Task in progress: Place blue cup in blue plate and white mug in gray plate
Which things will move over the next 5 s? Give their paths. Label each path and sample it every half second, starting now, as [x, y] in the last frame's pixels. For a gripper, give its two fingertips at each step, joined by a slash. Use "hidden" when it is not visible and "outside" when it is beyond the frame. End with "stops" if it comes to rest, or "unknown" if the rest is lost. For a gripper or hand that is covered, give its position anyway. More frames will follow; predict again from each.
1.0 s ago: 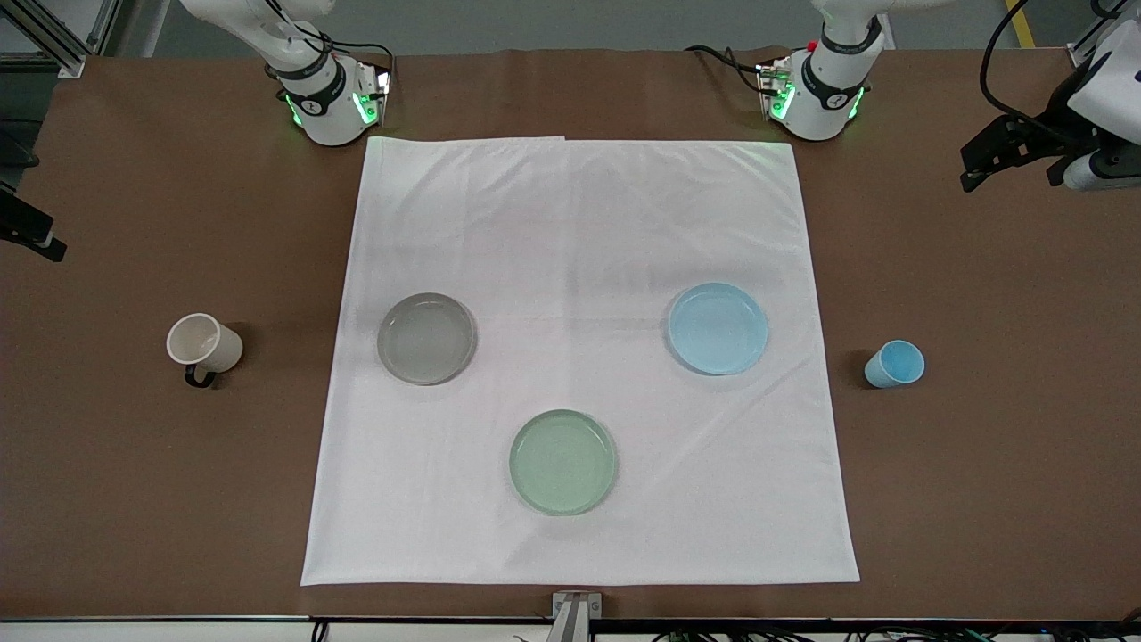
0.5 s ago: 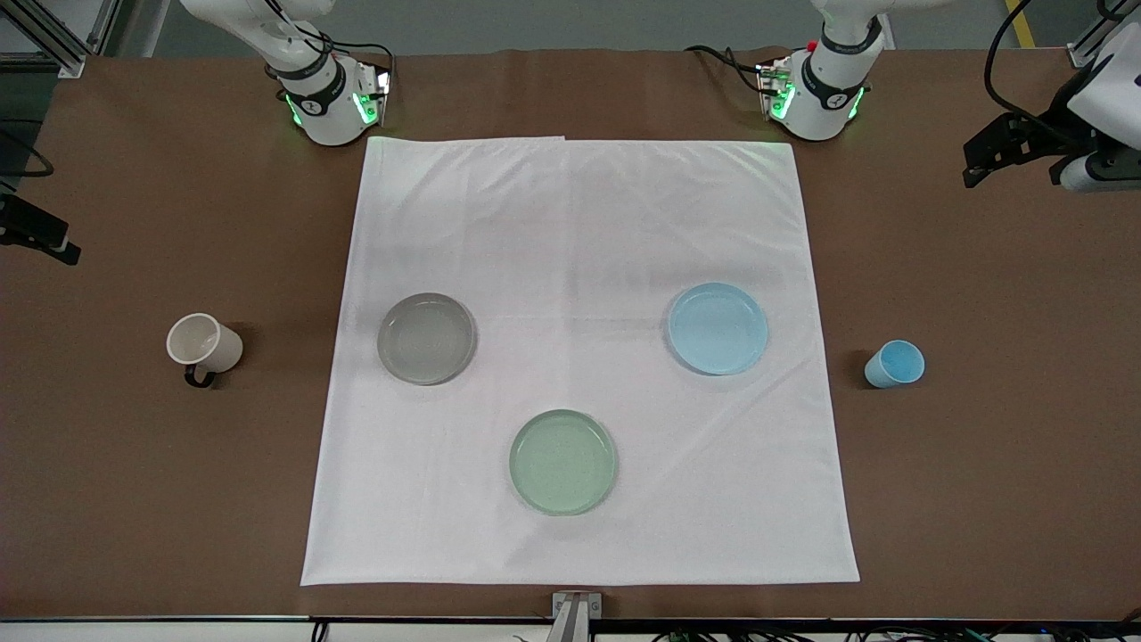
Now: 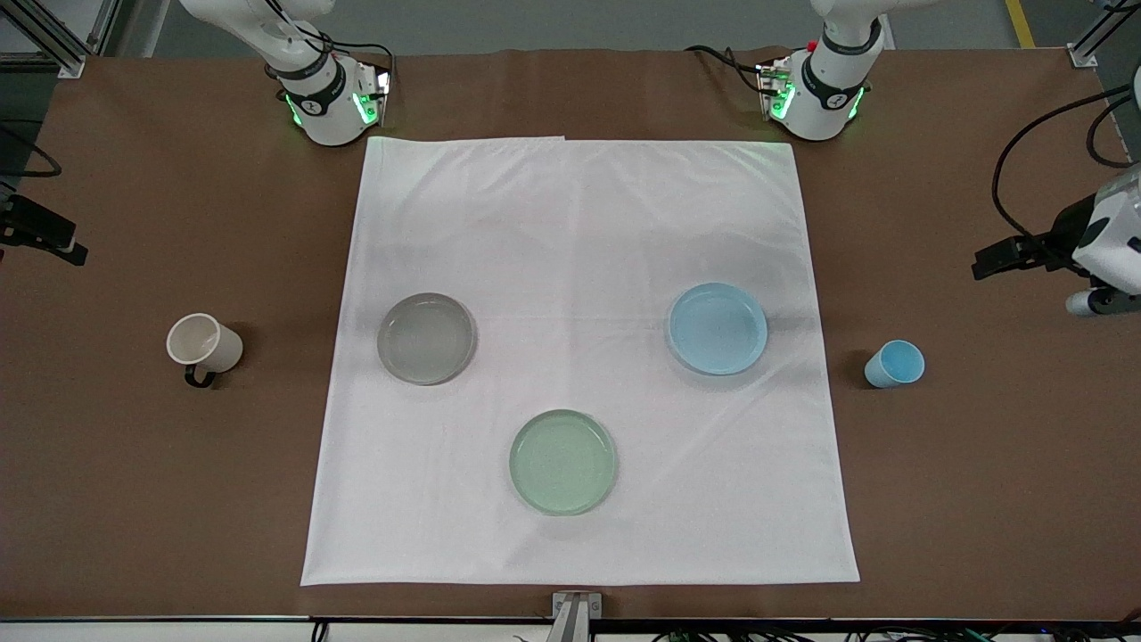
blue cup: [895, 364] [895, 364] [895, 364] [886, 365] [878, 367] [835, 357] [780, 343] [726, 330] [720, 329] [736, 337] [736, 337]
white mug with black handle: [203, 346] [203, 346] [203, 346] [203, 346] [203, 346] [201, 342] [197, 337] [193, 331] [275, 315] [365, 311] [414, 323]
robot's left gripper: [978, 271]/[1044, 264] [948, 309]/[1004, 301] [936, 348]/[984, 340] [900, 365]/[931, 361] [904, 367]/[906, 367] [837, 352]/[839, 352] [751, 322]/[753, 321] [728, 325]/[729, 325] [733, 332]/[740, 330] [803, 358]/[847, 342] [936, 349]/[998, 330]
robot's right gripper: [2, 260]/[81, 259] [53, 299]/[125, 296] [95, 364]/[156, 363] [142, 390]/[194, 388] [166, 385]/[211, 382] [181, 380]/[209, 378] [194, 376]/[204, 375] [185, 369]/[195, 368] [269, 349]/[280, 348] [371, 349]/[382, 348] [409, 358]/[419, 358]

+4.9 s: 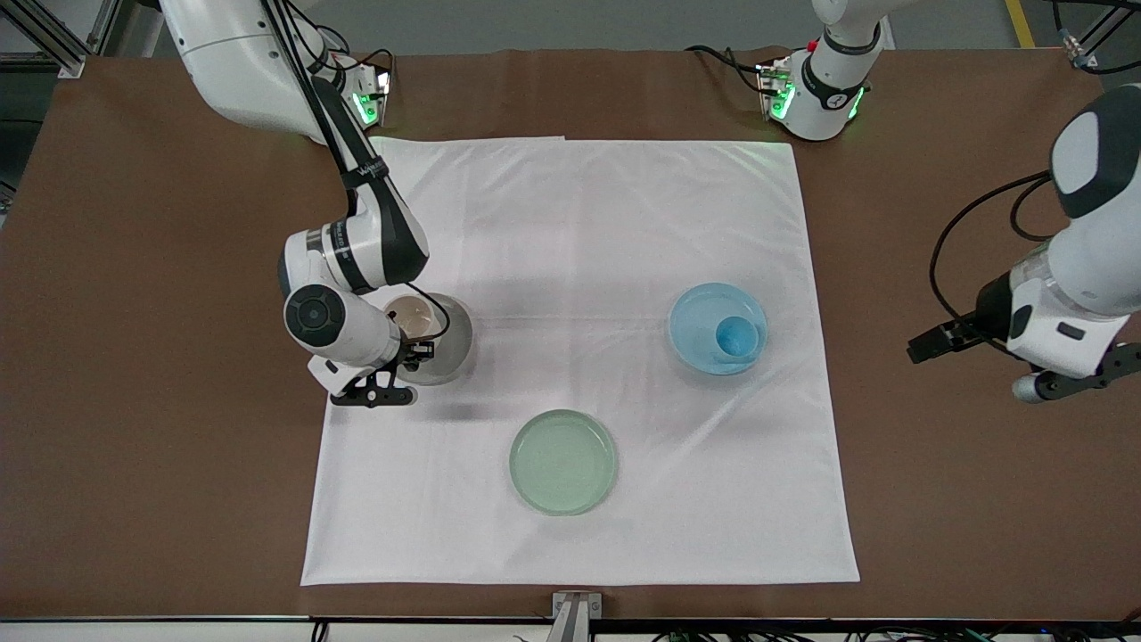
robot's left gripper: [913, 356]/[972, 336] [1004, 308]/[1080, 300] [989, 243]/[1066, 235] [952, 212]/[1022, 204] [933, 210]/[1001, 201] [933, 212]/[1005, 206] stops
robot's right gripper: [405, 358]/[416, 358] [417, 355]/[427, 355] [398, 356]/[434, 355] [284, 282]/[341, 286] [162, 237]/[218, 240] [98, 240]/[156, 243] [5, 263]/[75, 261] [71, 266]/[141, 270] [50, 244]/[123, 247] [35, 234]/[109, 236] [27, 235]/[102, 238]

